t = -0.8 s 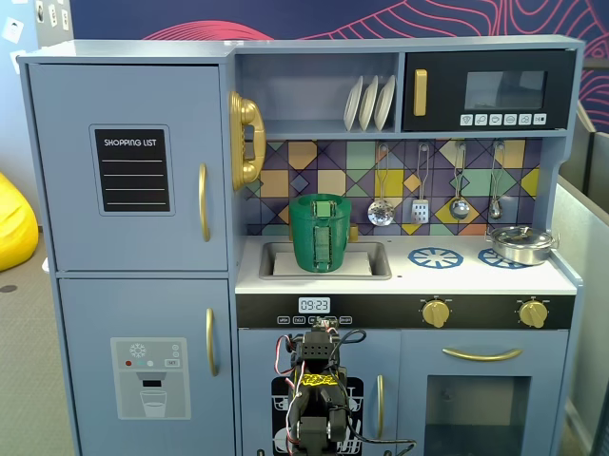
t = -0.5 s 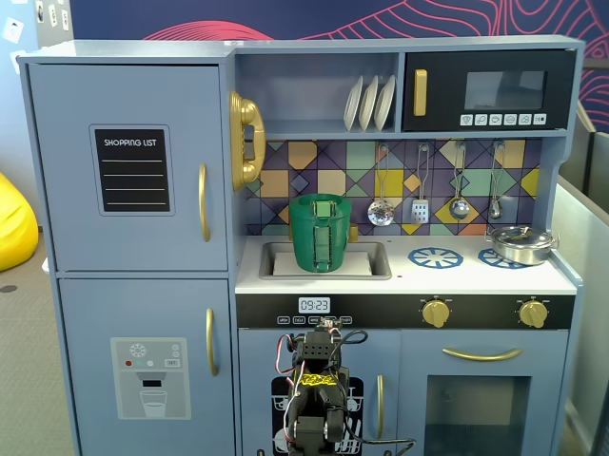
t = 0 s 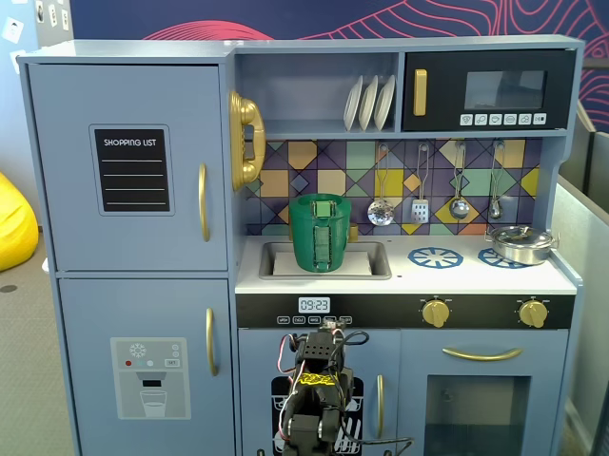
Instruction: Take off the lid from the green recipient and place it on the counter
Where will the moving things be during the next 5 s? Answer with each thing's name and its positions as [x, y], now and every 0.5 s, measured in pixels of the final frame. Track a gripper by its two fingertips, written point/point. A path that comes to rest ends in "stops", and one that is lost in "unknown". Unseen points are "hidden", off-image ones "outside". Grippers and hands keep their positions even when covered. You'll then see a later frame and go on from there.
green plastic lid: [321, 205] [321, 205] [321, 205] [321, 205] [321, 205] [322, 202] [324, 198] [358, 207] [414, 225] [435, 239] [433, 252]
black robot gripper: [328, 360]/[332, 360] [321, 290]/[334, 290] [316, 242]/[335, 242] [316, 227]/[334, 227] [317, 213]/[333, 213] [317, 208]/[333, 208] [318, 205]/[332, 205] [348, 213]/[362, 215] [397, 229]/[413, 232] [415, 241]/[433, 243] [413, 252]/[434, 250]

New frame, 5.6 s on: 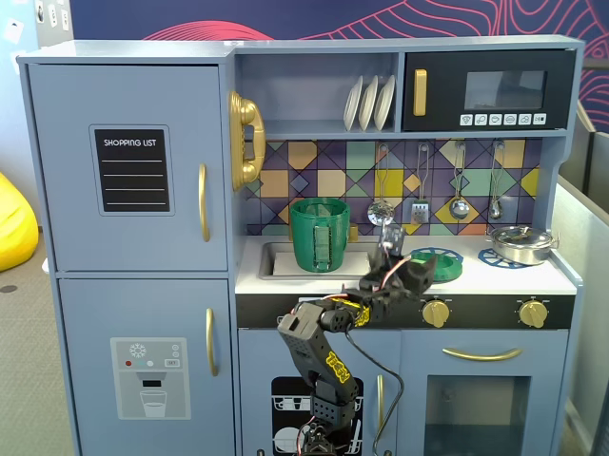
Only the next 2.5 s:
black robot gripper: [410, 265]/[435, 259] [376, 284]/[395, 281] [341, 303]/[354, 302] [321, 321]/[329, 321] [321, 338]/[327, 338] [321, 356]/[325, 356]

